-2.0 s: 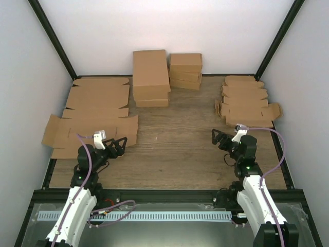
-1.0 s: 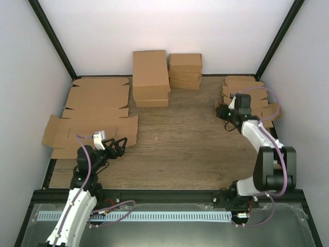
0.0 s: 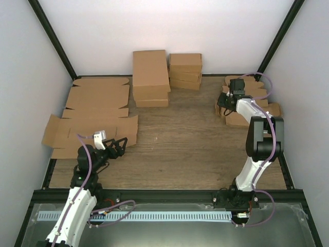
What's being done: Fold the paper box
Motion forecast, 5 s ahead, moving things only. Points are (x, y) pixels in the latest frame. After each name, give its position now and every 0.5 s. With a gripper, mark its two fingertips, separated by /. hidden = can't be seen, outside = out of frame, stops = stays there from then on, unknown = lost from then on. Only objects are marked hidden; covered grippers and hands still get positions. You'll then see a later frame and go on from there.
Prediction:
small flat cardboard box blank: (247, 104) (247, 104) (248, 103) (247, 103) (235, 105) (215, 132) (206, 144) stops
robot's left gripper: (115, 139)/(127, 138) (115, 139)/(127, 138) (115, 139)/(127, 139) (115, 139)/(127, 139) (115, 139)/(127, 139) (114, 139)/(127, 139) (110, 140)/(123, 137) (116, 143)/(128, 139) (120, 142)/(131, 140) (124, 141)/(136, 141) (154, 150)/(167, 151)
robot's right gripper: (221, 101)/(226, 103) (224, 102)/(228, 104) (224, 105)/(224, 105) (229, 99)/(230, 99) (211, 105)/(211, 105) (181, 145)/(192, 146) (193, 148)/(208, 149) (190, 147)/(205, 148) (189, 148)/(204, 149) (186, 148)/(201, 149) (187, 147)/(201, 148)

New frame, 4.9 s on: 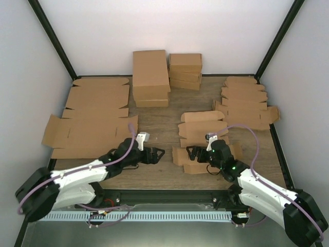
small flat cardboard box blank: (206, 144) (206, 144) (206, 144) (206, 144) (206, 144) (203, 146) (191, 145) (175, 141) (178, 157) (170, 144) (171, 151)
robot's left gripper: (151, 149)/(165, 151) (170, 151)/(179, 151) (170, 151)/(177, 151) (173, 150)/(178, 149) (175, 151)/(179, 150) (173, 152)/(173, 152) (165, 147)/(165, 147) (146, 143)/(146, 143) (146, 149)/(147, 149) (143, 134)/(144, 134) (147, 131)/(147, 131)
robot's right gripper: (187, 148)/(201, 148) (187, 146)/(202, 147) (187, 146)/(202, 147) (187, 147)/(202, 147) (187, 147)/(202, 147) (188, 146)/(202, 147) (190, 143)/(204, 143) (194, 141)/(209, 142) (174, 138)/(187, 134) (169, 132)/(182, 123) (180, 127)/(194, 118)

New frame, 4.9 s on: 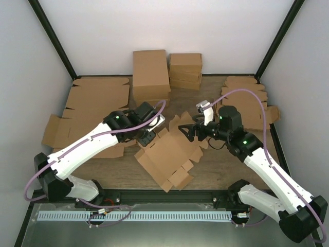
small flat cardboard box blank: (171, 151) (166, 147) (164, 145) (167, 147) (171, 148) (172, 148) (172, 149) (169, 148) (163, 144) (169, 144) (170, 142)
robot's left gripper: (148, 133)/(148, 133) (144, 125)/(144, 125) (147, 125)/(147, 125) (152, 128)/(152, 128) (153, 127)/(154, 127) (156, 128)/(156, 128) (155, 129)/(155, 129) (155, 128)/(156, 131) (112, 110)/(134, 124) (128, 123)/(147, 135) (132, 122)/(148, 132)
robot's right gripper: (179, 127)/(193, 118) (180, 137)/(191, 128) (178, 134)/(188, 122) (183, 132)/(193, 117) (181, 131)/(185, 113) (180, 133)/(183, 118) (185, 131)/(186, 121) (185, 131)/(185, 131) (183, 130)/(183, 130) (189, 133)/(189, 132) (190, 129)/(191, 129)

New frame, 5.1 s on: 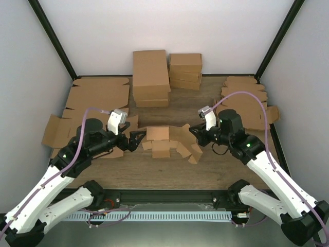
small flat cardboard box blank: (170, 141) (172, 135) (173, 134) (171, 135) (170, 137) (169, 136) (172, 142) (175, 152) (173, 158) (172, 162) (172, 165)
robot's left gripper: (130, 123)/(146, 132) (127, 131)/(142, 135) (134, 120)/(147, 123) (144, 107)/(155, 113) (150, 110)/(158, 116) (152, 114)/(155, 116) (158, 123)/(158, 123) (163, 133)/(163, 133) (161, 140)/(161, 140) (163, 138)/(164, 139) (166, 142)/(166, 142)
robot's right gripper: (190, 129)/(190, 129) (194, 124)/(195, 124) (193, 125)/(194, 125) (191, 126)/(191, 126) (189, 127)/(189, 127) (191, 125)/(191, 125) (191, 130)/(192, 130) (189, 146)/(195, 145) (185, 144)/(196, 143) (193, 139)/(197, 147) (192, 138)/(192, 147)

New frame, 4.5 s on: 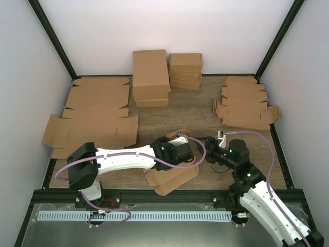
small flat cardboard box blank: (172, 163) (172, 165) (172, 167) (172, 168) (173, 168) (168, 173) (166, 173) (166, 174) (167, 175) stops
robot's left gripper: (163, 138)/(164, 139) (166, 142)/(166, 142) (166, 146)/(166, 146) (167, 146)/(167, 146) (168, 146)/(168, 146) (164, 140)/(178, 155) (149, 135)/(164, 146) (156, 145)/(166, 155) (157, 150)/(165, 158) (159, 153)/(166, 161) (160, 156)/(167, 162)
robot's right gripper: (194, 139)/(197, 147) (192, 138)/(192, 147) (187, 136)/(187, 143) (182, 137)/(182, 143) (180, 140)/(180, 142) (181, 141)/(181, 141) (181, 143)/(181, 143) (182, 144)/(182, 144) (182, 145)/(182, 145) stops

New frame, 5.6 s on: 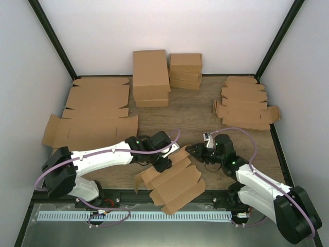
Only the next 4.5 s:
small flat cardboard box blank: (172, 180) (174, 181) (176, 183) (177, 183) (178, 183) (179, 182) (180, 178) (180, 174) stops
robot's left gripper: (165, 159)/(170, 166) (167, 161)/(173, 168) (170, 165)/(175, 172) (172, 165)/(177, 172) (172, 165)/(178, 172) (174, 165)/(179, 171) (174, 163)/(179, 169) (167, 148)/(173, 153) (168, 148)/(173, 154) (171, 152)/(176, 158)
robot's right gripper: (186, 149)/(188, 151) (189, 154)/(192, 156) (189, 158)/(192, 160) (189, 158)/(196, 161) (188, 159)/(192, 161) (189, 165)/(191, 167) (188, 163)/(190, 163) (183, 147)/(188, 148) (191, 137)/(201, 137) (193, 136)/(201, 134)

